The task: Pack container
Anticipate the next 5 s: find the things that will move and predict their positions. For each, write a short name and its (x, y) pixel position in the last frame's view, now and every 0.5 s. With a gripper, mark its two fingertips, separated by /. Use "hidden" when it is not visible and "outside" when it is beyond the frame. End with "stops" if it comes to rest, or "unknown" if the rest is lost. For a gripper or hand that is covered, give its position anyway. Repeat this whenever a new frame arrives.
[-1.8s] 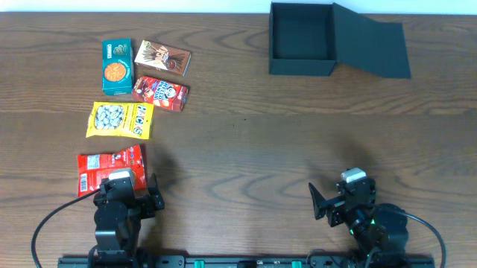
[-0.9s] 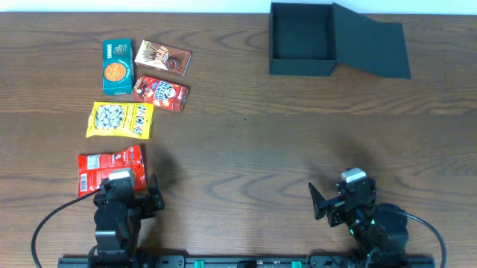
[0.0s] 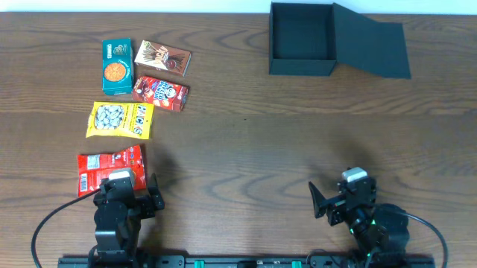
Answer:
dark box with hinged lid: (335, 42) (335, 42) (335, 42) (335, 42) (335, 42) (335, 42) (335, 42) (335, 42) (335, 51) stops
robot's right gripper: (311, 183)/(346, 170) (304, 179)/(322, 182) (331, 145)/(341, 155) (330, 102)/(343, 127) (329, 51)/(342, 80) (321, 43)/(329, 66) (315, 38)/(315, 38) (309, 54)/(309, 54) (312, 69)/(312, 69) (317, 62)/(324, 70) (309, 49)/(326, 80)

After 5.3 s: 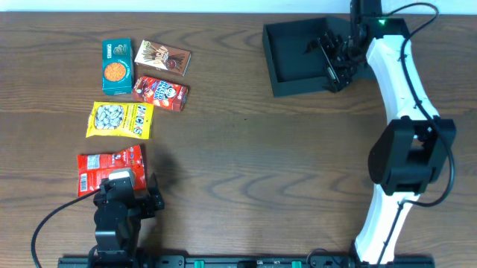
dark box with hinged lid: (334, 54) (334, 54) (331, 58) (326, 63) (324, 61) (324, 61) (324, 61) (324, 61) (320, 62) (317, 63) (302, 67)
robot's right gripper: (307, 56)/(321, 86) (306, 78)/(312, 92) (309, 86)/(311, 91) (316, 90)/(320, 93) (309, 90)/(316, 94) (300, 84)/(307, 89) (299, 86)/(305, 91) (296, 87)/(302, 93) (295, 100)/(301, 106) (298, 103)/(300, 105) (292, 110)/(294, 111)

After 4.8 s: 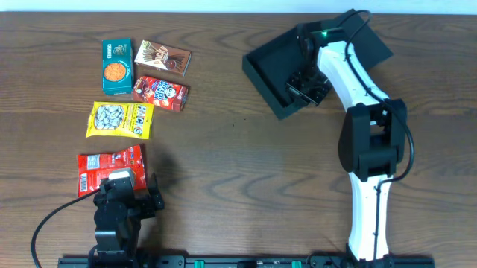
dark box with hinged lid: (315, 64) (280, 74) (240, 87) (247, 84) (250, 83) stops
robot's left gripper: (117, 181)/(153, 175) (117, 181)/(153, 175) (117, 181)/(153, 175) (117, 181)/(153, 175) (117, 181)/(153, 175) (117, 181)/(153, 175) (117, 181)/(153, 175) (117, 181)/(153, 175) (118, 179)/(154, 172) (147, 177)/(158, 159) (135, 164)/(153, 145)
robot's right gripper: (297, 106)/(299, 107) (279, 120)/(281, 120) (279, 126)/(280, 126) (277, 126)/(285, 127) (285, 124)/(290, 124) (284, 121)/(296, 120) (278, 82)/(312, 83) (296, 45)/(336, 47) (291, 46)/(330, 45) (291, 45)/(329, 43) (289, 36)/(328, 34)

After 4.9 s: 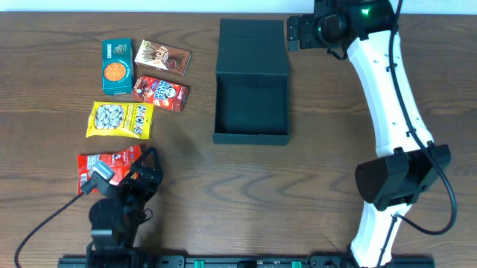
teal cookie box: (117, 66) (117, 66) (117, 66) (117, 66) (117, 66) (118, 66) (117, 65) (133, 57) (193, 61) (242, 102) (250, 110)
robot's left gripper: (139, 166)/(153, 148) (96, 112)/(134, 99) (71, 63)/(109, 64) (91, 72)/(125, 73) (96, 63)/(128, 63) (104, 72)/(134, 70) (106, 72)/(132, 70) (106, 54)/(132, 52) (183, 57)/(206, 62) (234, 92)/(266, 102) (230, 86)/(264, 91)
robot's right gripper: (289, 36)/(328, 34) (289, 37)/(328, 34) (290, 42)/(329, 39) (291, 45)/(329, 42) (291, 46)/(329, 44) (291, 46)/(330, 45) (291, 46)/(330, 46) (295, 45)/(334, 45) (362, 47)/(401, 57) (384, 52)/(423, 63) (371, 56)/(400, 64)

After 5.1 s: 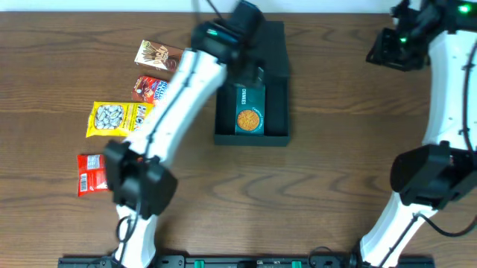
teal cookie box: (250, 109) (255, 110) (260, 110) (265, 110) (269, 110) (273, 110) stops
robot's left gripper: (213, 73)/(249, 75) (102, 54)/(139, 38) (94, 55)/(132, 39) (94, 55)/(132, 40) (94, 56)/(132, 40) (94, 55)/(132, 39) (133, 64)/(160, 44) (156, 56)/(174, 29) (169, 58)/(180, 34) (155, 36)/(163, 13) (167, 39)/(172, 25)
robot's right gripper: (366, 59)/(375, 61) (256, 86)/(256, 86) (234, 113)/(234, 113) (243, 116)/(243, 116) (252, 109)/(252, 109) (250, 110)/(250, 110) (268, 62)/(268, 62) (345, 53)/(345, 53) (370, 51)/(370, 51) (370, 54)/(370, 54) (369, 58)/(369, 58)

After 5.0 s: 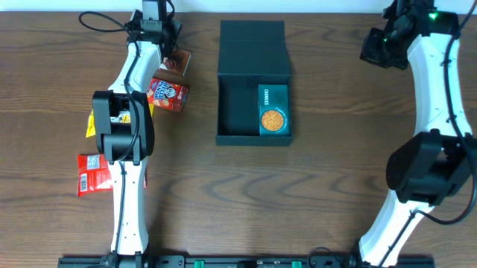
brown Pocky box: (162, 57) (161, 69) (157, 82) stops
red Hello Panda box: (160, 94) (162, 95) (159, 108) (158, 110) (158, 110) (158, 110) (157, 115) (156, 121) stops
yellow Hacks candy bag: (120, 120) (120, 120) (117, 124) (115, 125) (115, 125) (115, 125) (114, 127) stops
red snack bag: (112, 170) (112, 170) (112, 171) (111, 173) (110, 173) (110, 173) (109, 176) (108, 179) stops
robot's left gripper: (167, 39)/(172, 25) (167, 53)/(172, 41) (161, 66)/(166, 55) (158, 60)/(164, 45) (155, 92)/(163, 70) (156, 91)/(164, 67) (155, 102)/(165, 76) (152, 95)/(164, 68) (146, 90)/(156, 61) (150, 90)/(159, 63) (148, 88)/(160, 61)

